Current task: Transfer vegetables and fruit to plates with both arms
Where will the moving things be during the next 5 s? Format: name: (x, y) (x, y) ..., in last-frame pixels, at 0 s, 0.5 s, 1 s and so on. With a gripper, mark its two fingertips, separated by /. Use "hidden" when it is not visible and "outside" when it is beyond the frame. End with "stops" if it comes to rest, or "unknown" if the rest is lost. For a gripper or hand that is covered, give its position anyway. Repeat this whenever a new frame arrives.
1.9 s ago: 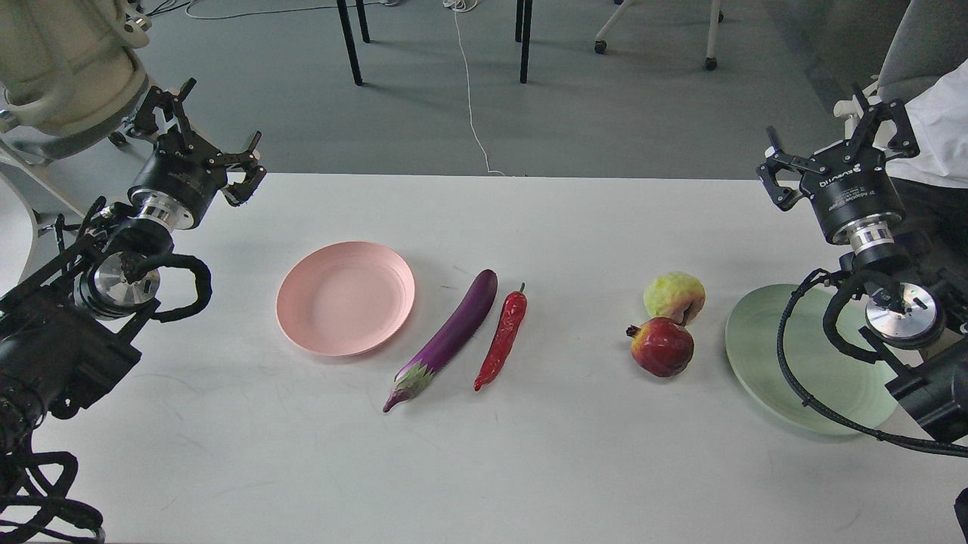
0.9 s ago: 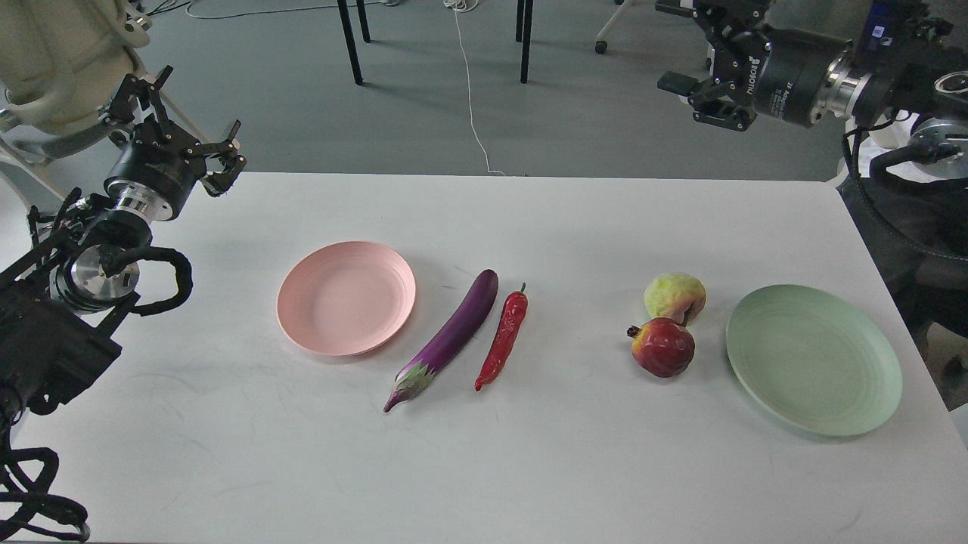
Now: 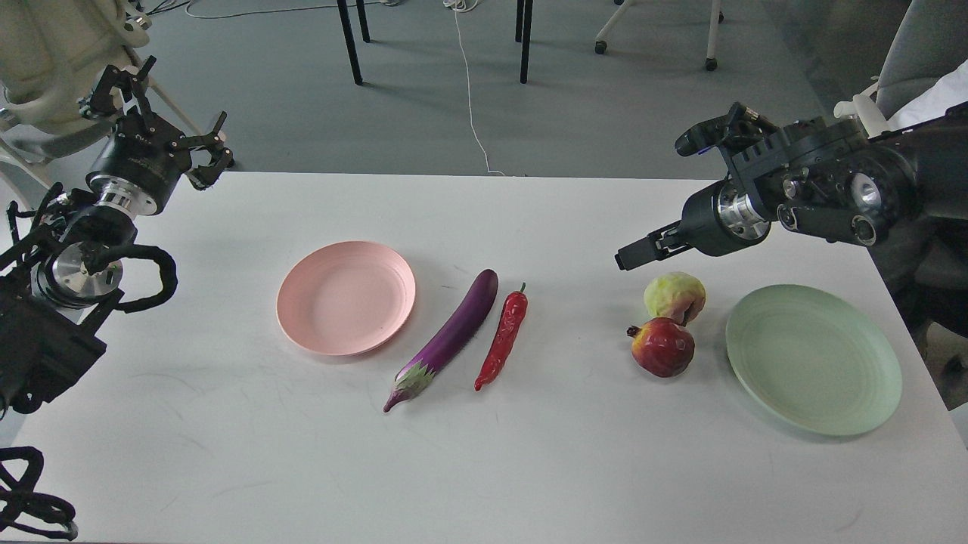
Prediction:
yellow-green peach: (675, 298) (675, 298) (678, 295) (693, 268) (753, 299) (813, 332) (847, 349) stops
robot's left gripper: (153, 63)/(221, 112) (150, 66)/(218, 115) (144, 68)/(212, 116) (137, 64)/(206, 113) (133, 64)/(201, 114) (133, 65)/(202, 115) (128, 64)/(198, 114) (123, 63)/(193, 113) (112, 70)/(182, 120) (111, 72)/(181, 121) (102, 75)/(172, 124)
robot's right gripper: (622, 264)/(673, 245) (641, 293)/(689, 273) (661, 307)/(700, 290) (682, 274)/(713, 263) (803, 317)/(841, 308) (822, 359)/(878, 346) (806, 311)/(862, 299) (661, 298)/(706, 269) (620, 354)/(661, 323) (632, 354)/(670, 318) (647, 369)/(670, 344)

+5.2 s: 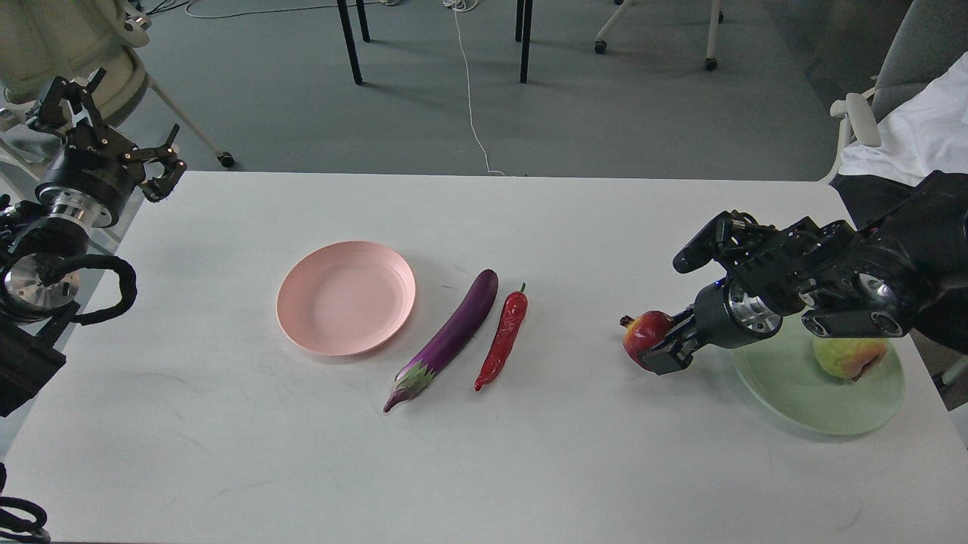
red pomegranate: (653, 340) (739, 296) (775, 346) (780, 358) stops
purple eggplant: (445, 340) (445, 340) (445, 340) (445, 340) (445, 340) (445, 340) (445, 340) (446, 340) (444, 335) (443, 321) (448, 268)
robot's left gripper: (104, 75)/(174, 124) (101, 75)/(172, 124) (103, 74)/(173, 123) (137, 76)/(199, 129) (341, 89)/(343, 147) (456, 243)/(415, 238) (497, 337)/(462, 297) (476, 345)/(443, 311) (465, 341)/(442, 318) (465, 332)/(456, 322) (472, 270)/(464, 262)
robot's right gripper: (645, 359)/(668, 335) (735, 317)/(764, 297) (771, 373)/(816, 350) (741, 296)/(791, 280) (697, 126)/(729, 153) (774, 113)/(762, 166) (841, 121)/(788, 176) (855, 132)/(790, 181) (861, 131)/(795, 180) (867, 128)/(798, 177) (881, 123)/(811, 172)

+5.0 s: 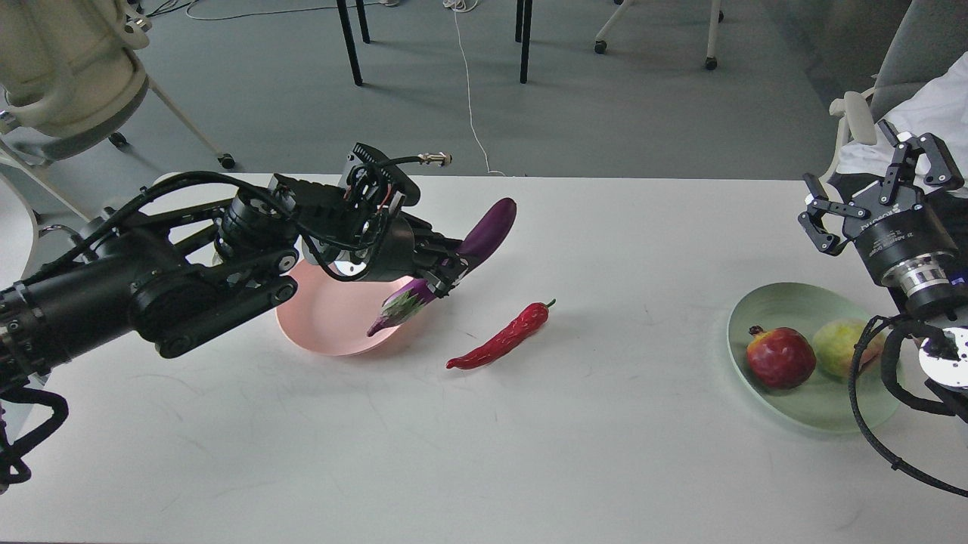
purple eggplant: (448, 267) (357, 308) (340, 306) stops
red chili pepper: (505, 337) (505, 337) (505, 337) (505, 337) (505, 337) (505, 337) (505, 337) (503, 330) (496, 310) (339, 256) (285, 272)
robot's left gripper: (469, 269)/(461, 261) (378, 304)/(370, 298) (362, 304)/(341, 289) (372, 295)/(338, 272) (481, 251)/(449, 222) (553, 333)/(525, 299) (529, 346)/(505, 318) (515, 345)/(508, 336) (505, 318)/(501, 313) (321, 250)/(316, 245) (291, 274)/(284, 269)
robot's right gripper: (882, 123)/(811, 172) (883, 127)/(812, 175) (878, 128)/(807, 175) (878, 125)/(806, 172) (929, 127)/(846, 171) (966, 146)/(880, 185) outside/(882, 187) outside/(885, 184) stops

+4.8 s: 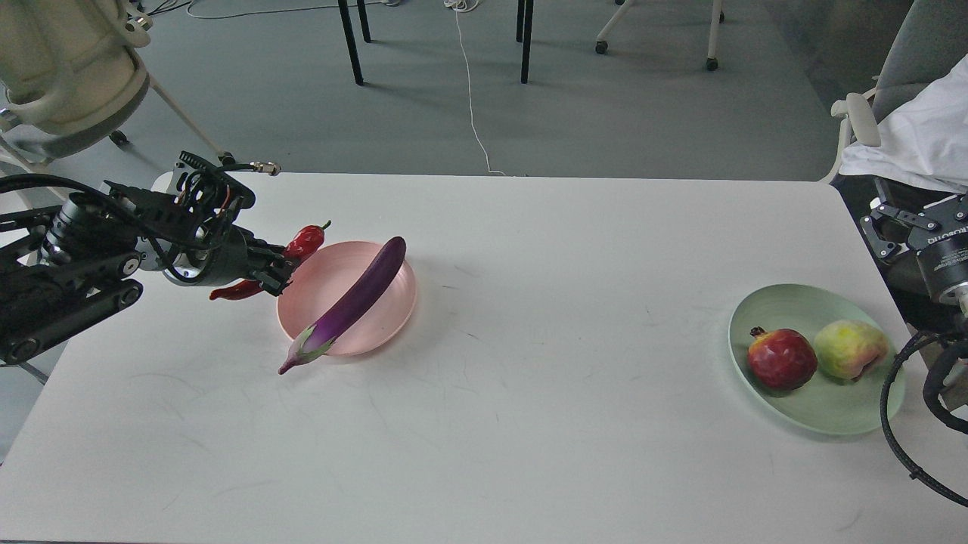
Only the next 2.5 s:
red chili pepper: (275, 266) (305, 284) (334, 298) stops
robot's left gripper: (291, 271)/(285, 267) (319, 289)/(311, 283) (350, 304)/(320, 281) (343, 244)/(296, 230) (269, 70)/(252, 122) (173, 24)/(233, 84)
robot's right gripper: outside/(884, 176) outside/(882, 170) outside/(879, 163) outside/(889, 171) outside/(900, 160) (944, 95)/(853, 130)

